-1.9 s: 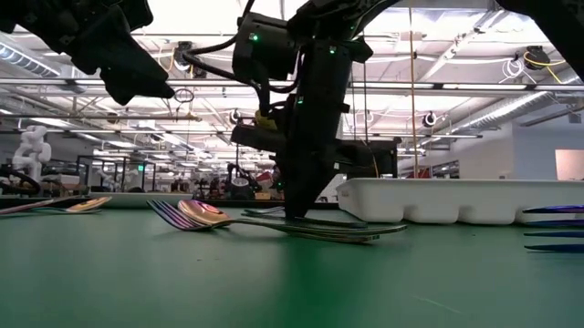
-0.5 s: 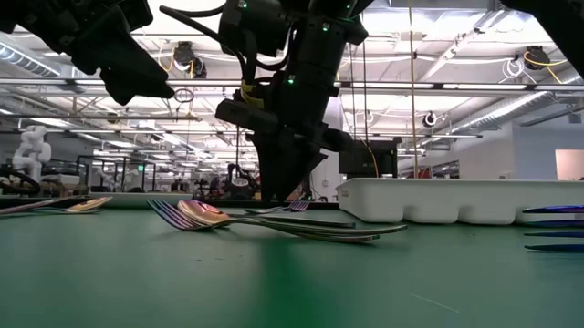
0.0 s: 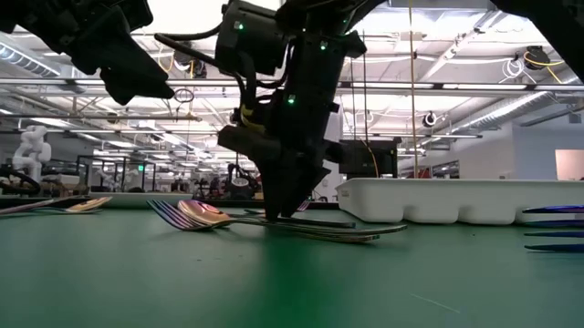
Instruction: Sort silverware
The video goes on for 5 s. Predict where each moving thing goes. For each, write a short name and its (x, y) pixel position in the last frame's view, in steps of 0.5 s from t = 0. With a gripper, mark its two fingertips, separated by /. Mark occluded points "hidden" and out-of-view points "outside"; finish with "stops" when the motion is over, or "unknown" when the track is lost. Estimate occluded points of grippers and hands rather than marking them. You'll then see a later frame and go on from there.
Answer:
robot's right gripper: (274, 218)/(286, 216) (278, 219)/(278, 219) (268, 211)/(269, 211) (264, 210)/(271, 209) (254, 207)/(268, 205) (258, 209)/(270, 207) (265, 221)/(276, 219) (271, 222)/(272, 222) (271, 221)/(272, 221) (279, 207)/(280, 207) (275, 205)/(282, 203)

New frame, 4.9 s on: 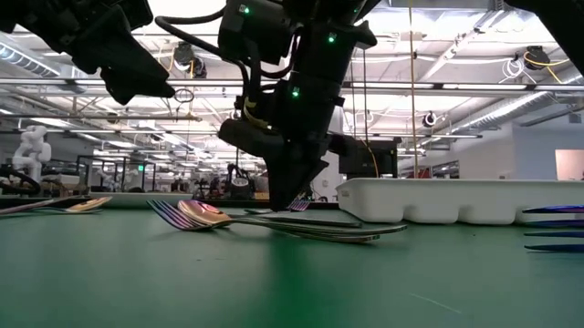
robot's left gripper: (173, 93)/(167, 78) (173, 93)/(167, 78) (174, 92)/(167, 78) (176, 87)/(169, 73) (177, 87)/(169, 74) (177, 87)/(170, 74) (178, 86)/(171, 73) (179, 84)/(171, 72) (179, 84)/(171, 72) (217, 111)/(215, 105) (243, 130)/(239, 121)
robot's right gripper: (277, 205)/(281, 204) (274, 220)/(290, 215) (286, 237)/(290, 236) (285, 214)/(286, 213) (281, 193)/(283, 193) (288, 217)/(301, 216) (302, 236)/(304, 236) (278, 210)/(279, 210) (279, 205)/(279, 205) (294, 150)/(294, 150) (353, 203)/(353, 203)

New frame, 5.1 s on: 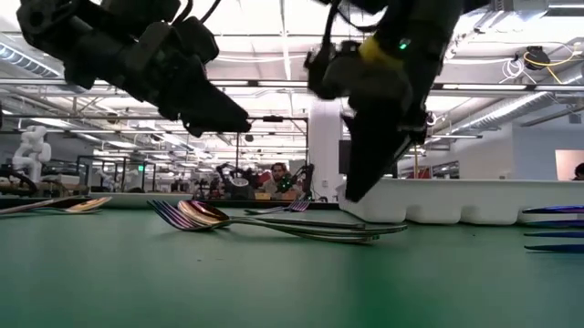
robot's left gripper: (249, 127)/(245, 118) (287, 159)/(285, 154) (290, 182)/(287, 180) (288, 184)/(286, 182) (288, 184)/(286, 182) (289, 184)/(286, 182) (289, 184)/(286, 182) (287, 186)/(284, 184) (282, 192)/(279, 192) stops
robot's right gripper: (352, 195)/(352, 195) (360, 190)/(360, 190) (358, 208)/(358, 208) (346, 191)/(346, 191) (366, 154)/(366, 154) (358, 209)/(358, 209) (359, 211)/(359, 211) (364, 223)/(364, 223) (370, 228)/(370, 228) (355, 201)/(355, 201) (351, 215)/(351, 215)

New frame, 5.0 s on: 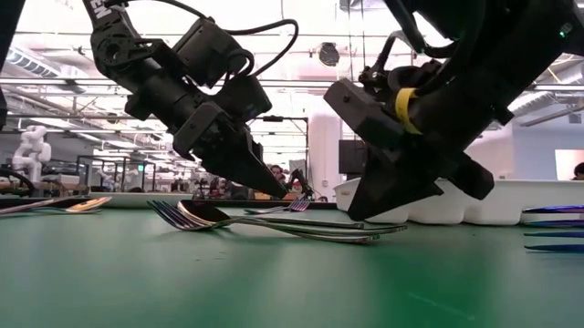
iridescent table knife: (288, 221) (288, 221) (290, 220) (286, 218) (286, 218) (286, 218) (286, 218) (286, 218) (286, 218) (286, 219) (277, 206)
robot's left gripper: (282, 192)/(278, 191) (282, 192)/(277, 191) (280, 194)/(273, 192) (279, 196)/(272, 196) (282, 192)/(272, 193) (290, 229)/(276, 231) (275, 235)/(266, 236) (271, 237)/(261, 239) (274, 235)/(265, 237) (272, 235)/(267, 236) (276, 200)/(271, 200)
robot's right gripper: (351, 215)/(351, 215) (360, 223)/(360, 223) (368, 227)/(368, 227) (370, 244)/(370, 244) (370, 244)/(370, 244) (371, 245)/(371, 245) (371, 245)/(372, 245) (371, 244)/(371, 244) (371, 243)/(371, 243) (371, 242)/(371, 242) (363, 154)/(363, 154)

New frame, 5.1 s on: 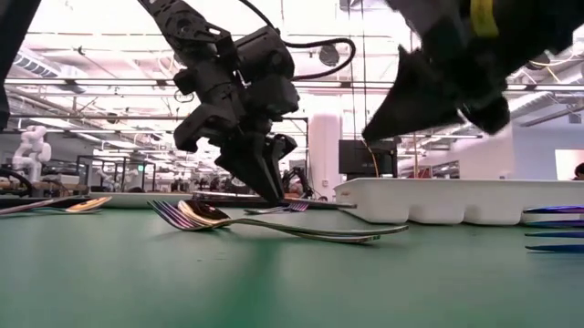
iridescent table knife: (275, 202) (294, 165) (300, 132) (305, 100) (309, 84) (311, 80) (325, 84) (385, 117) (444, 149) hidden hidden
robot's left gripper: (276, 196)/(271, 196) (278, 163)/(272, 163) (274, 152)/(267, 155) (292, 92)/(285, 95) (306, 74)/(301, 78) (313, 68)/(309, 73) (313, 71)/(308, 77) (264, 77)/(257, 79) outside outside outside
robot's right gripper: (363, 136)/(363, 136) (356, 94)/(360, 100) (332, 74)/(344, 97) (327, 61)/(337, 87) (323, 67)/(334, 92) (323, 74)/(331, 90) (331, 91)/(331, 92) (407, 126)/(407, 126) (453, 158)/(453, 158) (485, 173)/(485, 173) (499, 196)/(499, 196)

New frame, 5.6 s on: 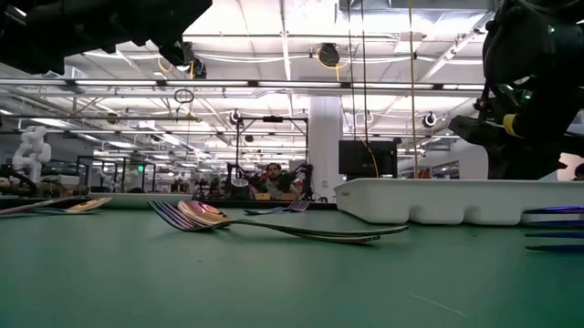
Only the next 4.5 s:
robot's left gripper: outside (214, 16)/(208, 6) (194, 58)/(189, 49) (108, 78)/(105, 65) (57, 130)/(65, 129) (30, 162)/(45, 164) (38, 174)/(52, 178) (28, 188)/(40, 193) (22, 190)/(33, 195) (1, 200)/(20, 211)
robot's right gripper: (491, 195)/(499, 196) (440, 135)/(447, 139) (364, 27)/(367, 32) (348, 33)/(351, 38) outside outside outside outside outside outside

